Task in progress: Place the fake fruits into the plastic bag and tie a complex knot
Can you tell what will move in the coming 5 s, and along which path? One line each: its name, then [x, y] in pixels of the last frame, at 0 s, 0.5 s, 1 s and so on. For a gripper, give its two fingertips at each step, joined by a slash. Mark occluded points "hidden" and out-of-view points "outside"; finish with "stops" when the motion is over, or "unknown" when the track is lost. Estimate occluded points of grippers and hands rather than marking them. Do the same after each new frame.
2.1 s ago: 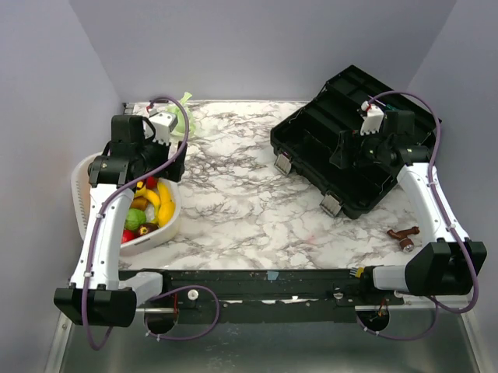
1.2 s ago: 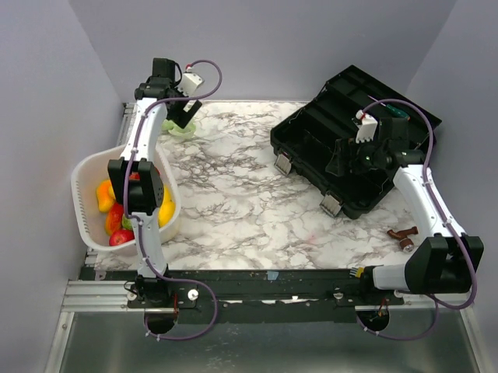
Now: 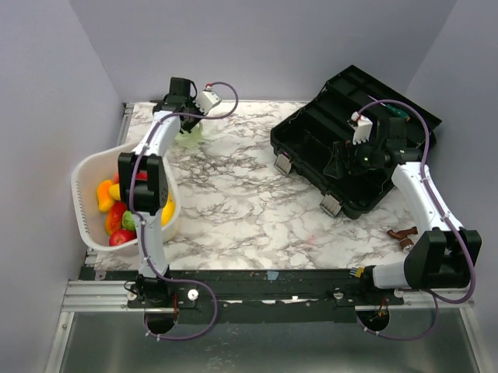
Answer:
light green plastic bag: [188, 131] [224, 133] [251, 174] [261, 172] [257, 177] [250, 177] [256, 161] [260, 152] [272, 140] [264, 147] [253, 161]
robot's left gripper: [191, 124]/[192, 125] [232, 126]/[232, 126] [260, 166]/[260, 166] [228, 134]/[239, 153] [242, 178]/[243, 184] [220, 183]/[221, 183] [203, 169]/[218, 191] [236, 162]/[249, 187] [205, 175]/[222, 194] [234, 168]/[244, 182] [208, 191]/[208, 191]
robot's right gripper: [324, 171]/[345, 165] [285, 170]/[300, 144] [248, 186]/[254, 165] [266, 179]/[266, 178] [258, 185]/[258, 184] [266, 170]/[266, 170] [269, 154]/[269, 154] [264, 151]/[264, 151] [285, 132]/[285, 132] [275, 139]/[275, 139] [287, 137]/[287, 137]

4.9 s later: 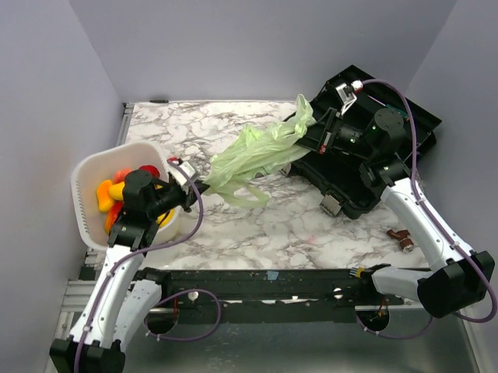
light green plastic bag: [254, 158] [252, 171] [263, 166] [250, 193] [234, 180] [234, 181] [234, 182] [231, 181] [239, 184] [248, 192] [252, 201]
robot's left gripper: [209, 183]/[210, 184] [212, 207]/[213, 209] [213, 167]/[226, 196] [229, 164]/[240, 182] [216, 167]/[216, 167] [210, 162]/[210, 162] [224, 169]/[225, 169] [208, 164]/[209, 165] [205, 150]/[206, 151] [241, 165]/[241, 166] [193, 134]/[210, 155]
robot's right gripper: [287, 135]/[287, 135] [288, 140]/[288, 140] [287, 151]/[287, 150] [274, 169]/[274, 168] [279, 173]/[281, 156] [281, 148]/[290, 134] [259, 150]/[270, 135] [298, 154]/[298, 154] [291, 165]/[306, 146] [250, 190]/[251, 158] [263, 193]/[263, 193]

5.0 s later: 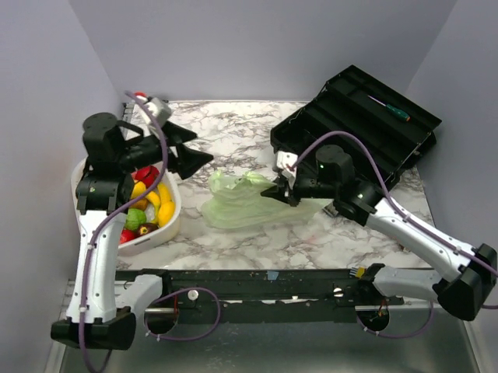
light green plastic bag: [253, 202] [241, 190] [228, 178] [225, 172] [240, 182] [243, 185] [253, 189] [250, 193] [235, 171] [229, 173] [230, 191]
robot's left gripper: [199, 135]/[215, 156] [203, 165]/[215, 176] [201, 158]/[201, 158] [202, 148]/[202, 148] [225, 153]/[226, 153] [236, 159]/[237, 159] [168, 151]/[190, 154] [200, 176]/[209, 170] [171, 148]/[171, 148] [144, 137]/[144, 137] [184, 135]/[184, 135]
robot's right gripper: [260, 193]/[260, 192] [269, 190]/[269, 190] [279, 190]/[280, 189] [267, 199]/[276, 165] [237, 175]/[247, 146] [233, 164]/[233, 163] [256, 177]/[256, 177] [256, 182]/[257, 181] [270, 180]/[270, 180] [289, 184]/[289, 184] [272, 221]/[278, 188]

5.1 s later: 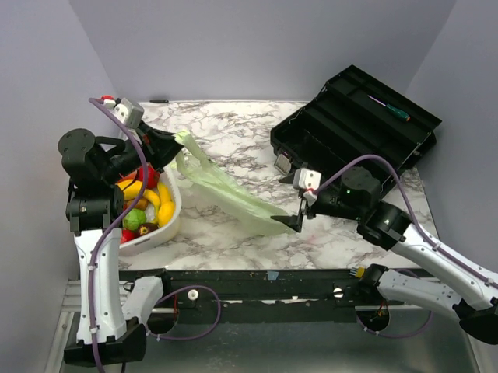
light green plastic bag: [230, 194] [248, 200] [248, 178] [251, 169] [252, 170] [246, 177] [242, 183] [240, 188] [239, 192] [244, 193] [256, 195]
robot's left gripper: [188, 136]/[189, 136] [222, 142]/[222, 143] [219, 126]/[219, 126] [207, 190]/[221, 219] [200, 173]/[216, 172] [232, 171]/[243, 169] [234, 177]/[234, 177] [235, 180]/[236, 180] [234, 178]/[235, 178] [208, 167]/[208, 166] [207, 171]/[207, 171]
robot's right gripper: [270, 215]/[278, 181] [247, 204]/[253, 173] [254, 176]/[254, 176] [265, 195]/[265, 195] [266, 193]/[267, 193] [263, 201]/[263, 200] [281, 214]/[296, 181] [247, 201]/[253, 178] [225, 213]/[224, 198] [283, 226]/[283, 212] [286, 211]/[291, 182]

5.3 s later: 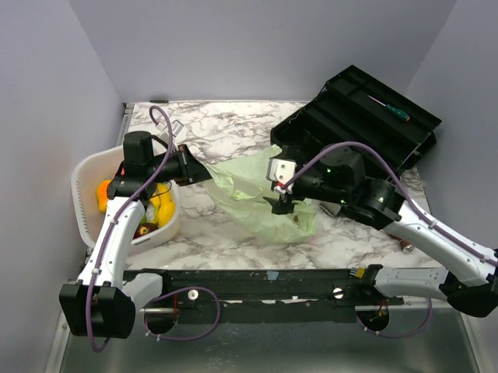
light green plastic bag: [265, 196] [263, 196] [261, 196] [262, 193] [263, 187] [246, 191] [248, 204] [244, 204] stops
robot's left gripper: [216, 173]/[216, 173] [218, 174]/[218, 174] [220, 174]/[220, 174] [222, 179]/[223, 179] [230, 180]/[230, 180] [217, 153]/[219, 154] [193, 138]/[208, 155] [242, 171]/[244, 203] [240, 219]/[228, 248] [235, 216]/[230, 234] [153, 142]/[174, 167]
robot's right gripper: [263, 196]/[270, 159] [253, 200]/[257, 168] [261, 215]/[262, 184] [250, 189]/[256, 162] [255, 151]/[256, 146] [251, 166]/[251, 165] [256, 174]/[256, 174] [256, 173]/[256, 173] [257, 174]/[257, 174] [258, 175]/[259, 175] [263, 177]/[264, 177]

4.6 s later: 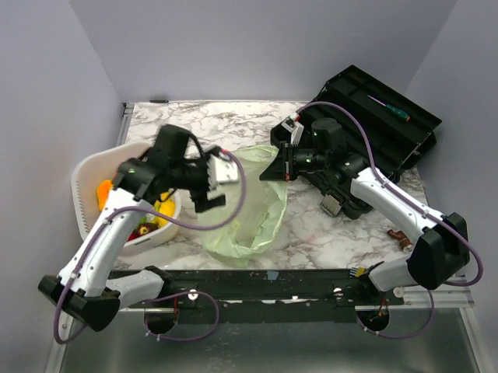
yellow fake mango: [127, 190] [127, 190] [127, 190] hidden [171, 162] [236, 221] [246, 217] stops
robot's left gripper: [225, 175]/[227, 206] [140, 156]/[160, 179] [128, 176]/[139, 198] [127, 177]/[133, 189] [183, 136]/[191, 151] [249, 205]/[252, 218] [250, 182]/[258, 210] [148, 151]/[174, 162] [131, 170]/[150, 173] [139, 169]/[158, 171] [133, 161]/[149, 163]

